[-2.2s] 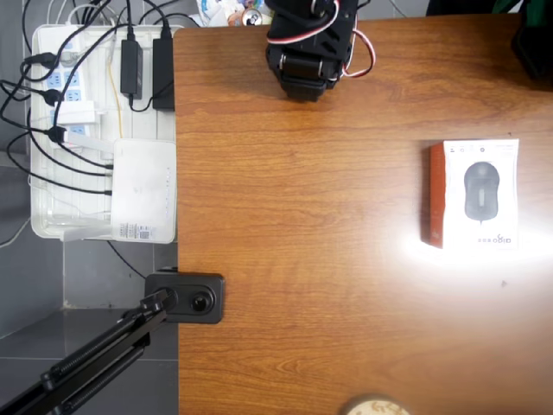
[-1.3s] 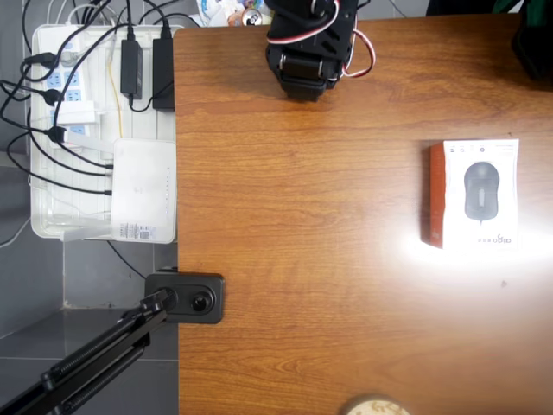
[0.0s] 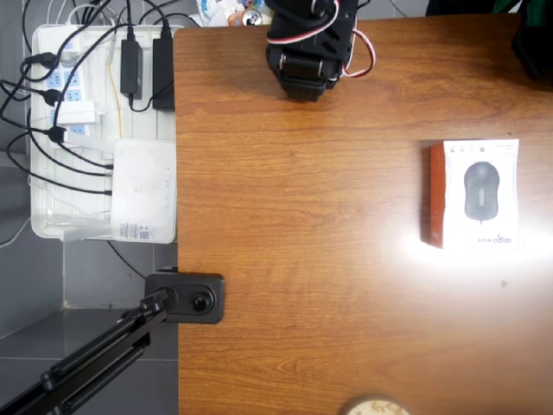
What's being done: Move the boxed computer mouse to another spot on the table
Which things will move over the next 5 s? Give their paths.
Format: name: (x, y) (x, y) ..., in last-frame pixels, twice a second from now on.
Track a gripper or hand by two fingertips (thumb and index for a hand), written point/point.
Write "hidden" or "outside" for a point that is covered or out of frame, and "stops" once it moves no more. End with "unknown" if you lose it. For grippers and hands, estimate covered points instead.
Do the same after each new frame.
white and orange computer mouse box: (475, 195) (475, 195) (475, 195) (475, 195) (475, 195) (475, 195) (475, 195) (477, 196) (479, 233) (418, 262) (271, 209)
black robot gripper: outside outside outside outside (467, 297)/(551, 277) (449, 249)/(542, 234) (431, 203)/(527, 193) (426, 193)/(517, 183) (427, 232)/(517, 217) (375, 252)/(457, 250) (243, 185)/(301, 222)

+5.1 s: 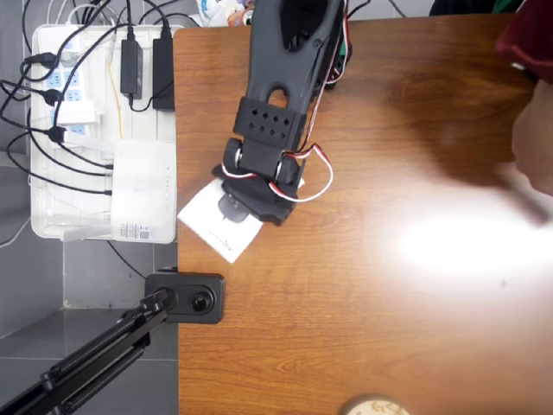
white and orange computer mouse box: (241, 199) (248, 186) stops
black robot gripper: (216, 172)/(270, 216) (223, 159)/(275, 204) (217, 151)/(277, 202) (217, 178)/(279, 228) (265, 273)/(282, 283) (244, 115)/(265, 124) outside outside outside outside outside
human hand: (521, 168)/(544, 192) (517, 162)/(542, 185) (520, 159)/(544, 181) (527, 157)/(549, 180) outside outside outside outside outside outside outside

